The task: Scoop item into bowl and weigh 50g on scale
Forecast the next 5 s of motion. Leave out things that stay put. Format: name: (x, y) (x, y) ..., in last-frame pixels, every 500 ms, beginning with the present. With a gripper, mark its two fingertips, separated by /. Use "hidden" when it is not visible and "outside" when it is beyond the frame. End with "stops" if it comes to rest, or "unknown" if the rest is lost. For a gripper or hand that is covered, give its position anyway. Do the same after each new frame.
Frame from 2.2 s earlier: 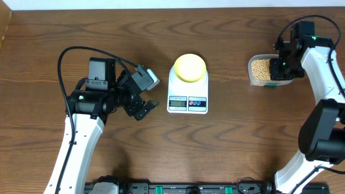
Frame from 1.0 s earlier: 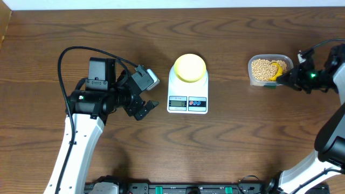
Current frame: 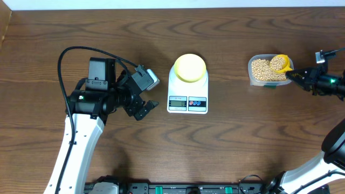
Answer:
yellow scoop: (281, 64) (260, 58) (223, 60) (201, 53) (197, 56) (192, 57) (189, 57) (194, 57) (220, 59) (247, 60) (267, 63)
robot's right gripper: (287, 73)/(287, 73) (266, 68)/(266, 68) (233, 68)/(233, 68) (210, 61)/(210, 61) (201, 68)/(201, 68) (199, 67)/(199, 67) (198, 63)/(198, 63) (200, 63)/(200, 63) (246, 56)/(246, 56) (264, 59)/(264, 59) (281, 73)/(281, 73)

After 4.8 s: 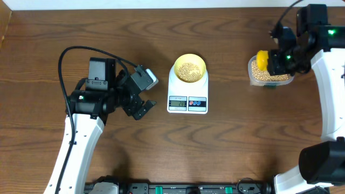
yellow scoop: (264, 60) (271, 68) (272, 70) (272, 64) (273, 65) (273, 65) (275, 64) (276, 63) (281, 67) (284, 62) (282, 61)
robot's right gripper: (270, 69)/(270, 69) (278, 74)/(278, 74) (276, 73)/(276, 73) (276, 68)/(276, 68) (275, 66)/(276, 67) (275, 66)/(276, 66) (277, 63)/(277, 63) (278, 62)/(278, 62) (288, 64)/(288, 64) (291, 53)/(291, 53) (286, 58)/(286, 58)

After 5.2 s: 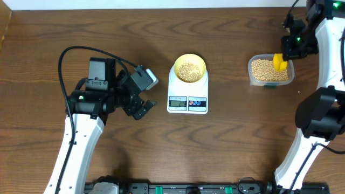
yellow scoop: (280, 62) (285, 62) (279, 69) (286, 69) (282, 69) (277, 70) (274, 70) (277, 70) (282, 67) (285, 61) (265, 56)
robot's right gripper: (285, 57)/(285, 57) (288, 54)/(288, 54) (283, 62)/(283, 62) (289, 61)/(289, 61) (280, 63)/(280, 63) (281, 64)/(281, 64) (277, 66)/(277, 66) (280, 69)/(280, 69) (295, 67)/(295, 67) (302, 63)/(302, 63) (287, 56)/(287, 56)

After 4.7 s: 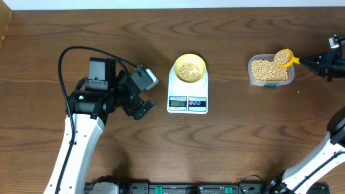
yellow scoop: (286, 58) (251, 55) (217, 57) (202, 57) (194, 57) (195, 58) (198, 58) (197, 59) (199, 57) (197, 57) (195, 57)
robot's right gripper: (301, 60)/(301, 60) (268, 52)/(268, 52) (230, 56)/(230, 56) (214, 54)/(214, 54) (205, 53)/(205, 53) (204, 54)/(204, 54) (205, 54)/(205, 54) (204, 55)/(204, 55) (206, 53)/(206, 53) (204, 53)/(204, 53) (202, 54)/(202, 54)

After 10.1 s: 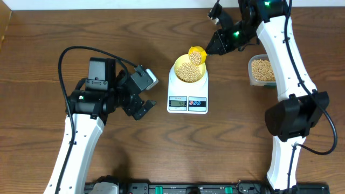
robot's right gripper: (207, 51)/(207, 51) (208, 51)/(208, 51) (207, 53)/(207, 53) (208, 51)/(208, 51) (214, 48)/(214, 48) (213, 50)/(213, 50) (207, 53)/(207, 53) stops

